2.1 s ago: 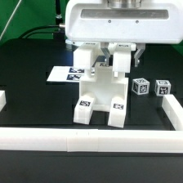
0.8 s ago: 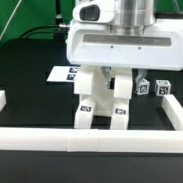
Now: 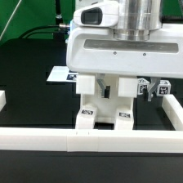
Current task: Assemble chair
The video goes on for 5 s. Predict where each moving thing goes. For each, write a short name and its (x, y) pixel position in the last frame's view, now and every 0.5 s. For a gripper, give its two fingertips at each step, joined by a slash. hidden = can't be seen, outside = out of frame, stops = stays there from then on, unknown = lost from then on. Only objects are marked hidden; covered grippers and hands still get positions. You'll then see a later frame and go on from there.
white toy chair: (106, 97) (104, 95) (103, 93) stops
gripper: (111, 98)/(141, 100) (106, 98)/(144, 100) (101, 110)/(140, 113) (105, 97)/(144, 100) (101, 58)/(141, 59) (142, 40)/(178, 41) (155, 41)/outside (167, 54)/outside (165, 64)/outside (163, 70)/outside (154, 78)/(181, 81)

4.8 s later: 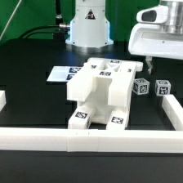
white cube nut with markers: (163, 88) (163, 88) (163, 88) (163, 88) (163, 88) (163, 88) (163, 88) (164, 88) (167, 86) (170, 74) (167, 62)
gripper: (156, 75)/outside (153, 79)/(181, 82) (155, 80)/outside (161, 82)/outside (162, 83)/outside (160, 83)/outside (158, 86)/outside (156, 89)/(181, 91) (160, 90)/(172, 91) (165, 73)/(179, 74) (164, 65)/(178, 66)

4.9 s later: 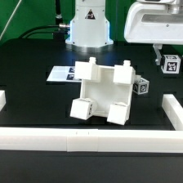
white cube nut with markers: (171, 64) (154, 54) (149, 54) (135, 48) (131, 54) (125, 69) (123, 73) (125, 61) (127, 54) (128, 55) (128, 56)
gripper: (164, 65)/(178, 66) (147, 55)/(161, 56) (141, 55)/(156, 56) (127, 50)/(143, 50) (123, 55)/(139, 55) (118, 68)/(133, 68) (114, 74)/(130, 75) (116, 62)/(132, 62) (119, 56)/(134, 57) (119, 57)/(135, 57) (119, 58)/(135, 58)

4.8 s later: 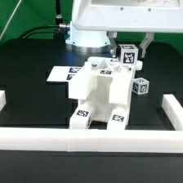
white toy chair: (103, 92) (103, 92) (104, 92) (104, 93) (104, 93) (105, 93) (106, 93) stops
white cube nut with markers: (128, 55) (128, 58) (128, 62) (128, 62) (127, 62) (127, 62) (128, 62) (129, 62) stops
gripper: (120, 57)/(135, 57) (119, 59)/(134, 59) (119, 63)/(134, 64) (119, 63)/(134, 64) (119, 63)/(134, 64) (119, 63)/(135, 64) (120, 62)/(135, 65) (122, 62)/(133, 66) (120, 62)/(136, 68) (113, 61)/(143, 68) (112, 62)/(148, 65)

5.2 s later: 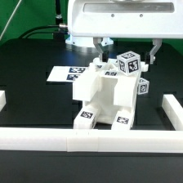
gripper: (108, 62)/(145, 64) (110, 63)/(146, 62) (113, 64)/(146, 61) (121, 63)/(136, 61) (121, 62)/(137, 62) (121, 62)/(138, 63) (122, 61)/(137, 63) (125, 61)/(134, 64) (125, 60)/(138, 65) (119, 59)/(148, 64) (115, 62)/(152, 62)

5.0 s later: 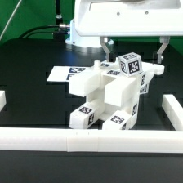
white toy chair: (110, 91) (110, 91) (110, 91) (111, 91) (112, 91) (113, 92) (115, 92) (116, 92) stops
white cube nut with markers: (130, 64) (130, 64) (130, 64) (131, 64) (132, 64) (134, 65) (135, 65) (137, 65) (139, 65) stops
gripper: (115, 62)/(152, 62) (113, 62)/(151, 61) (117, 62)/(147, 61) (124, 62)/(140, 62) (124, 62)/(141, 62) (125, 62)/(140, 63) (128, 61)/(137, 64) (129, 60)/(142, 65) (124, 59)/(154, 64) (123, 60)/(161, 62) (119, 64)/(155, 64)

